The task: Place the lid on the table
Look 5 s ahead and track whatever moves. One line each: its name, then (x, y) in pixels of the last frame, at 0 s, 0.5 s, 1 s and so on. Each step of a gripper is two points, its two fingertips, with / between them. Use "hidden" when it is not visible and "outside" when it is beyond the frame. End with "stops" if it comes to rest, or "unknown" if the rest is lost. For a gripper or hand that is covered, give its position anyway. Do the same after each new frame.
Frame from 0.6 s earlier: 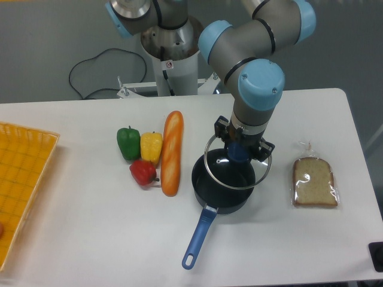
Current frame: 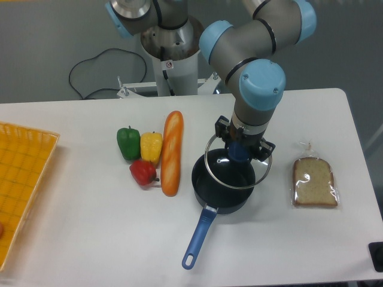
glass lid with blue knob: (238, 161) (245, 155) (252, 148) (257, 143) (262, 137) (271, 131) (273, 130) (271, 130) (270, 130) stops
gripper: (249, 158)/(229, 147) (254, 156)/(234, 144) (264, 149)/(246, 137) (267, 143)/(249, 131) (272, 136)/(255, 123) (282, 131)/(265, 118) (284, 130)/(268, 117) (281, 130)/(265, 117) (278, 131)/(262, 119) stops

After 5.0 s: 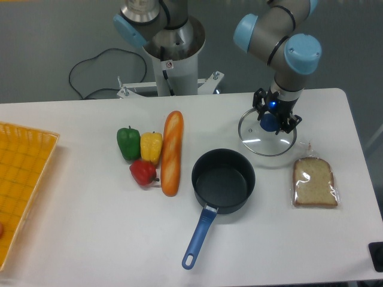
glass lid with blue knob: (267, 131) (264, 130) (260, 129) (256, 130) (253, 133) stops
gripper: (276, 131)/(261, 119) (276, 131)/(261, 119) (270, 128)/(255, 116) (266, 130)/(251, 118) (261, 134)/(247, 122) (260, 134)/(246, 122) (262, 134)/(245, 120) (268, 135)/(247, 117) (275, 132)/(253, 113) (286, 126)/(262, 106) (299, 123)/(274, 101)

